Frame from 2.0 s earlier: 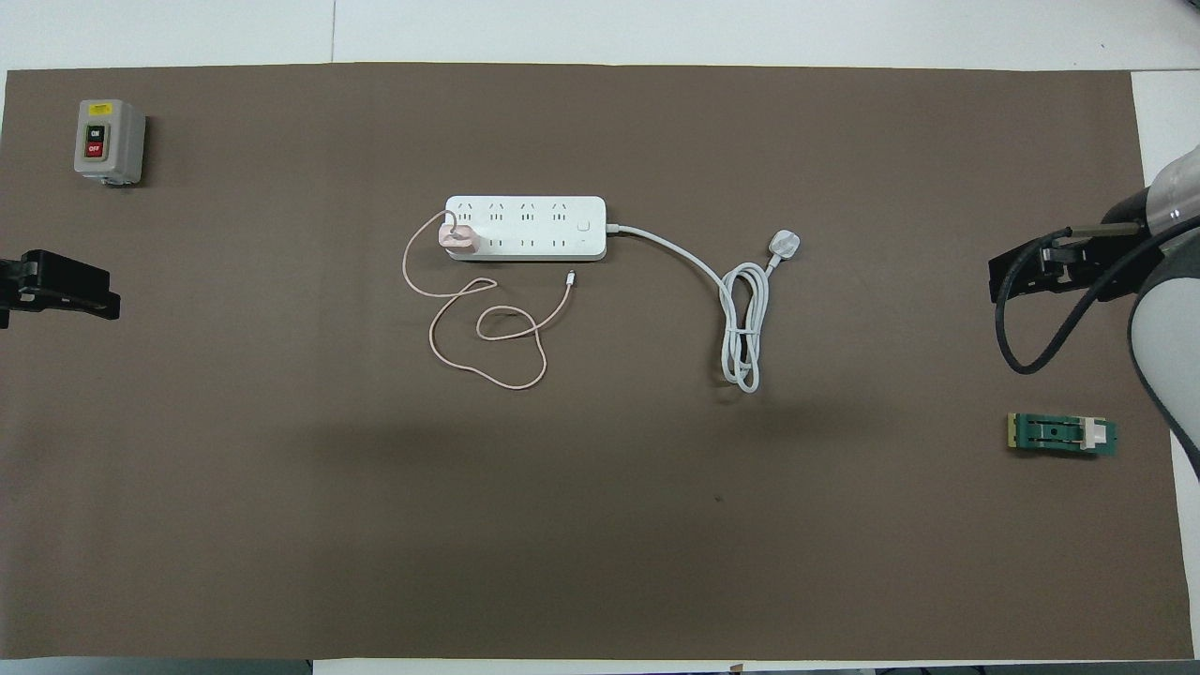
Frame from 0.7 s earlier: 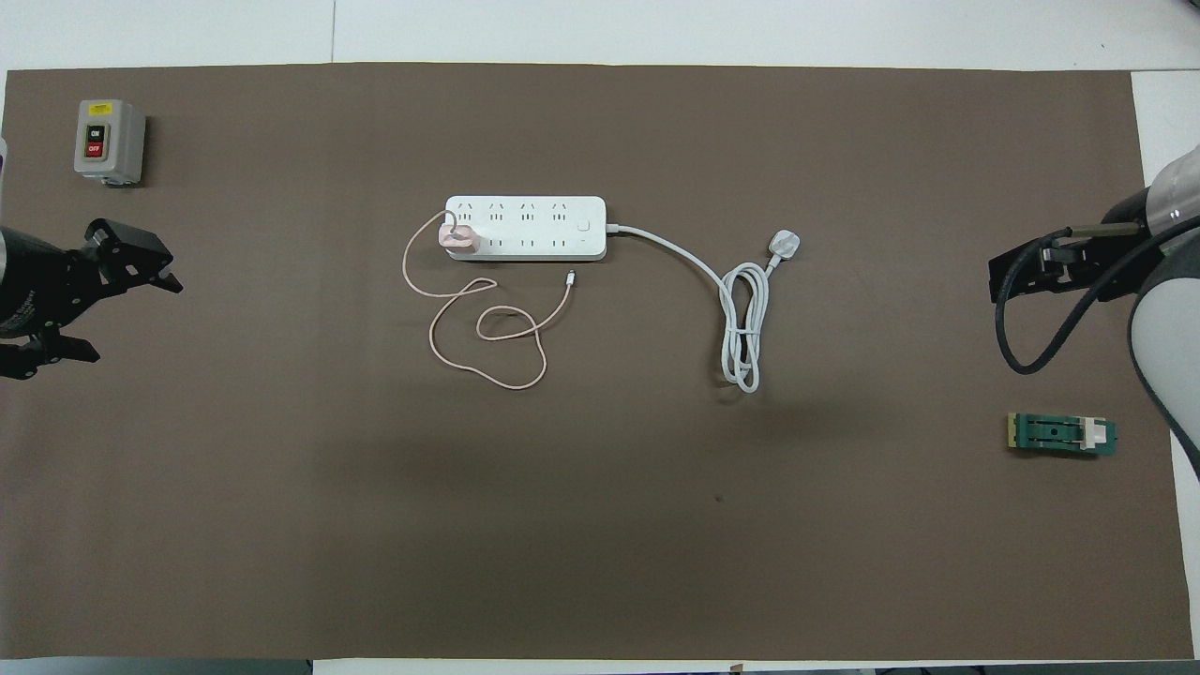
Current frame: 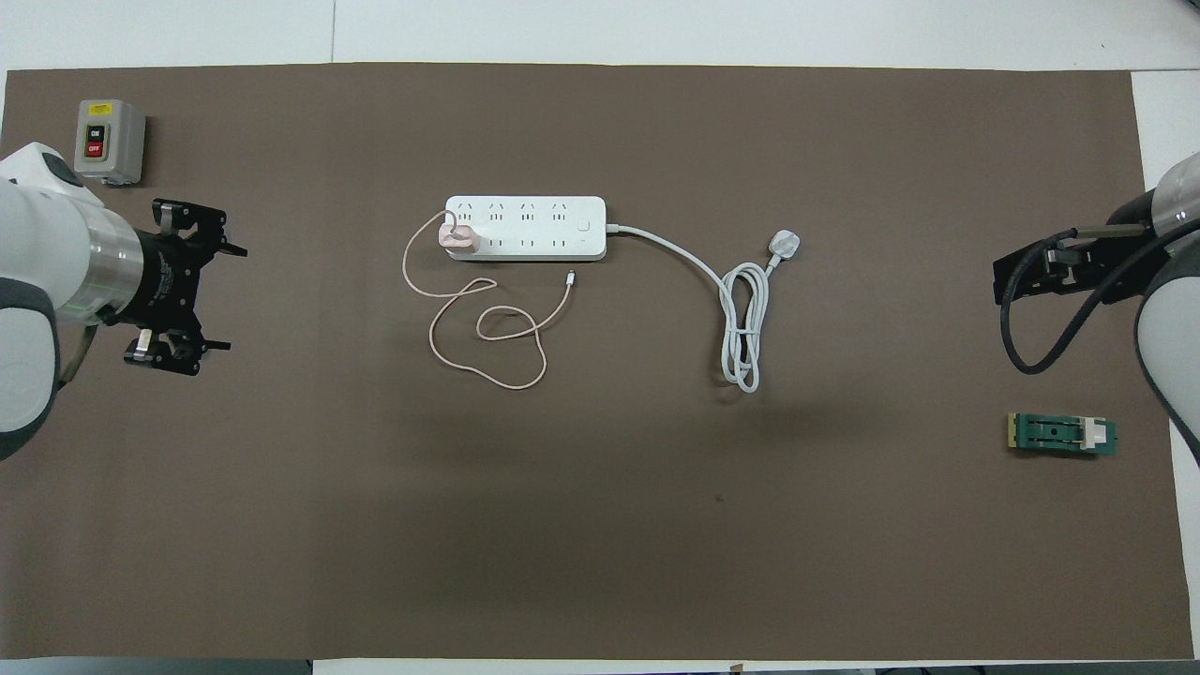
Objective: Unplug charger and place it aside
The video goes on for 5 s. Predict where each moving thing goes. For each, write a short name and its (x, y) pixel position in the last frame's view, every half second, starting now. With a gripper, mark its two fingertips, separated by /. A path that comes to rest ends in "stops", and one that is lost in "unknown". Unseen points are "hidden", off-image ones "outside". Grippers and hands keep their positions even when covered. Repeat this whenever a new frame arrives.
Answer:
robot's left gripper: (236, 253)/(221, 339) (282, 195)/(288, 272) (346, 183)/(358, 250) (411, 182)/(425, 246) (441, 190)/(454, 254) (450, 200)/(462, 263) (453, 209)/(462, 259) stops
robot's right gripper: (1102, 290)/(1002, 291) (1101, 274)/(1001, 276) (1080, 264)/(981, 260) (1047, 255)/(950, 244) (956, 268)/(875, 224) (838, 285)/(792, 211) (727, 271)/(709, 190) (640, 225)/(639, 147) (602, 242)/(599, 173) (604, 248)/(593, 183) (577, 255)/(567, 193)

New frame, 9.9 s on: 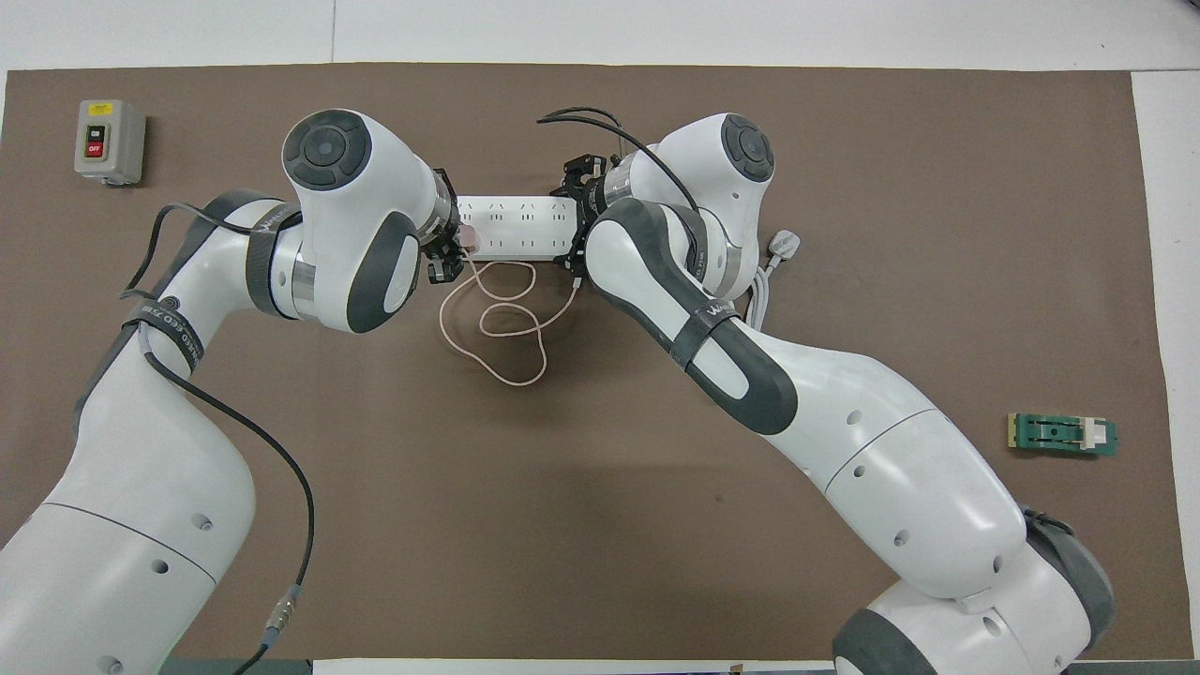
pink charger with cable: (457, 236) (457, 236) (450, 233) (431, 256) (489, 319) (586, 313) (652, 306) hidden hidden (679, 326) (679, 326)
robot's left gripper: (457, 228)/(460, 251) (457, 228)/(460, 251) (445, 223)/(446, 247) (423, 243)/(424, 270) (482, 308)/(482, 335) (537, 277)/(537, 305) (686, 302)/(684, 329) (730, 315)/(721, 365) (652, 265)/(645, 339) (478, 176)/(478, 254) (343, 154)/(332, 231)
robot's right gripper: (558, 257)/(554, 199) (558, 257)/(554, 199) (558, 257)/(554, 199) (558, 257)/(554, 196) (582, 234)/(575, 166) (680, 217)/(664, 140) (814, 237)/(768, 161) (955, 249)/(877, 197) (1043, 258)/(947, 245) (1120, 282)/(1019, 278) (1126, 283)/(1026, 278)

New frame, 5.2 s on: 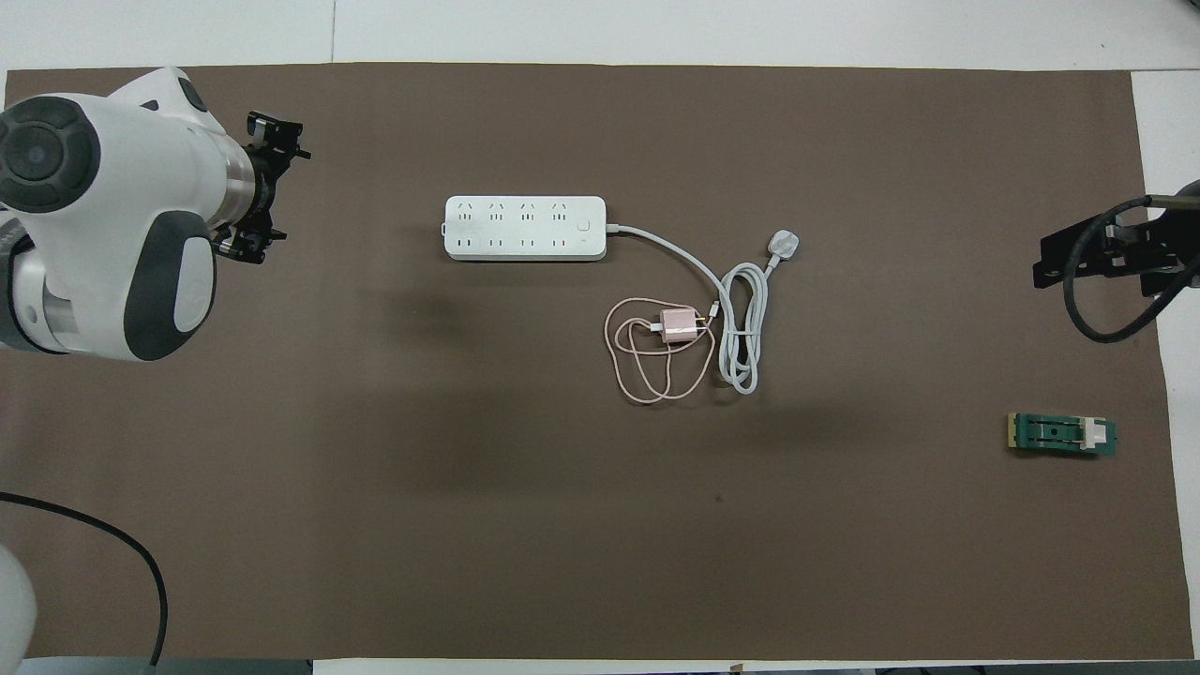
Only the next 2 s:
robot's left gripper: (298, 155)/(278, 229) (246, 160)/(198, 224) (186, 212)/(110, 253) (169, 280)/(79, 304) (141, 329)/(45, 343)
robot's right gripper: (1142, 284)/(1042, 276) (1127, 279)/(1026, 274) (1145, 273)/(1044, 264) (1155, 273)/(1052, 265) (1163, 269)/(1060, 271)

